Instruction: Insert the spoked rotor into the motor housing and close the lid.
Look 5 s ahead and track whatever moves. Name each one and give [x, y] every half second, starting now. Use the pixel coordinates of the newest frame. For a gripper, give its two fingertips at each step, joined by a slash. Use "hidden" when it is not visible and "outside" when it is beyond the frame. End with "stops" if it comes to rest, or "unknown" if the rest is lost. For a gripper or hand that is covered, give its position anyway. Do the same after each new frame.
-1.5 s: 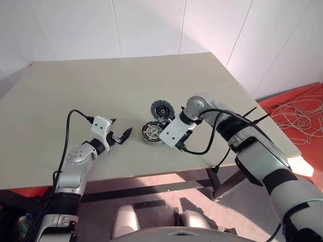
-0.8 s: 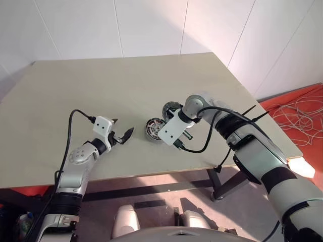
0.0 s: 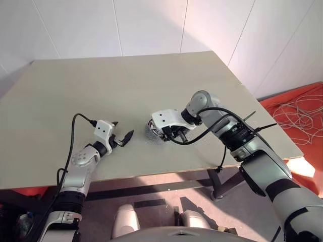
round grey motor housing: [157, 132] [153, 131] [148, 131] [144, 131] stops
grey hinged lid: hidden hidden hidden [164, 126] [161, 123] [162, 123] [160, 123] [160, 123] [147, 123] [142, 128] [142, 130]
spoked rotor: [158, 129] [153, 129] [148, 129] [144, 129] [144, 130] [144, 130] [142, 130] [142, 130] [142, 130] hidden hidden
left gripper: [118, 122]/[134, 130] [117, 121]/[133, 130] [116, 121]/[132, 129] [115, 120]/[131, 128] [114, 119]/[130, 127] [107, 118]/[123, 126] [109, 117]/[125, 125] [108, 118]/[124, 127] [108, 116]/[124, 125] stops
right gripper: [158, 127]/[168, 138] [152, 127]/[158, 139] [145, 126]/[149, 140] [137, 117]/[136, 135] [146, 89]/[137, 105] [187, 101]/[175, 113] [183, 118]/[179, 122] [169, 126]/[166, 128] [149, 122]/[147, 124] [141, 125]/[138, 127] [139, 125]/[137, 127]

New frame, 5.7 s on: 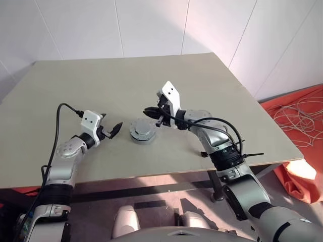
left gripper: [106, 114]/[123, 122] [107, 114]/[123, 122] [108, 115]/[124, 124] [110, 118]/[125, 127] [110, 121]/[124, 130] [109, 122]/[123, 132] [110, 122]/[124, 131] [112, 119]/[126, 128] [119, 113]/[133, 121] [126, 115]/[135, 119] [133, 117]/[136, 119]
right gripper: [144, 109]/[143, 111] [144, 113]/[134, 131] [142, 118]/[133, 134] [142, 119]/[134, 132] stops

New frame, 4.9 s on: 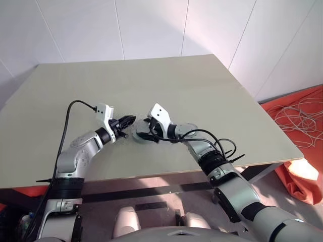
left gripper: [132, 115]/[136, 117] [136, 125]/[138, 126] [135, 129]/[137, 131] [134, 129]/[136, 130] [134, 127]/[136, 129] [135, 129]/[137, 130] [135, 129]/[137, 131] [133, 130]/[135, 132] [131, 130]/[133, 132] stops
right gripper: [143, 120]/[136, 133] [143, 120]/[136, 133] [144, 120]/[136, 133] [145, 119]/[136, 134] [150, 115]/[143, 125] [153, 110]/[156, 113] [155, 126]/[157, 129] [145, 128]/[150, 131] [137, 126]/[144, 132] [129, 128]/[137, 134] [133, 129]/[138, 134]

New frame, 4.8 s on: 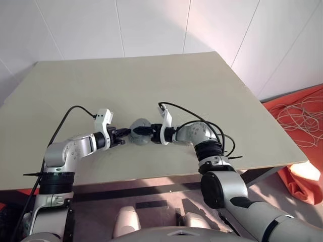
round grey motor housing: [141, 132] [142, 131] [146, 117] [141, 99] [139, 97] [135, 105] [135, 105] [135, 105] [136, 106] [120, 108] [99, 115]
grey hinged lid: [141, 129] [142, 128] [146, 115] [141, 97] [139, 95] [135, 104] [135, 104] [135, 103] [136, 104] [120, 106] [99, 113]
left gripper: [129, 130]/[131, 131] [130, 130]/[132, 131] [130, 117]/[129, 119] [115, 102]/[114, 105] [122, 95]/[123, 106] [122, 89]/[123, 104] [126, 93]/[125, 107] [128, 95]/[126, 108] [128, 96]/[126, 108] [113, 99]/[112, 110] [91, 107]/[93, 118]
right gripper: [132, 130]/[138, 134] [133, 128]/[139, 133] [139, 113]/[143, 120] [136, 93]/[139, 102] [133, 90]/[137, 99] [129, 100]/[133, 108] [128, 100]/[133, 108] [128, 100]/[133, 108] [127, 97]/[133, 108] [139, 93]/[146, 105] [152, 93]/[159, 102]

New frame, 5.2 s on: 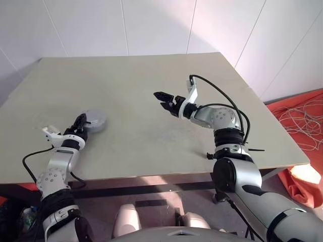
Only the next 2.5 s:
round grey motor housing: [93, 121] [91, 126] [82, 130] [87, 128] hidden [85, 129]
grey hinged lid: [93, 118] [91, 123] [82, 128] [87, 126] hidden [85, 126]
left gripper: [84, 113]/[87, 124] [82, 118]/[85, 129] [65, 116]/[70, 131] [44, 115]/[35, 130] [110, 98]/[125, 103] [131, 112]/[145, 118]
right gripper: [153, 93]/[160, 103] [153, 94]/[160, 103] [152, 94]/[158, 104] [150, 98]/[153, 102] [173, 104]/[163, 114] [181, 100]/[168, 109]

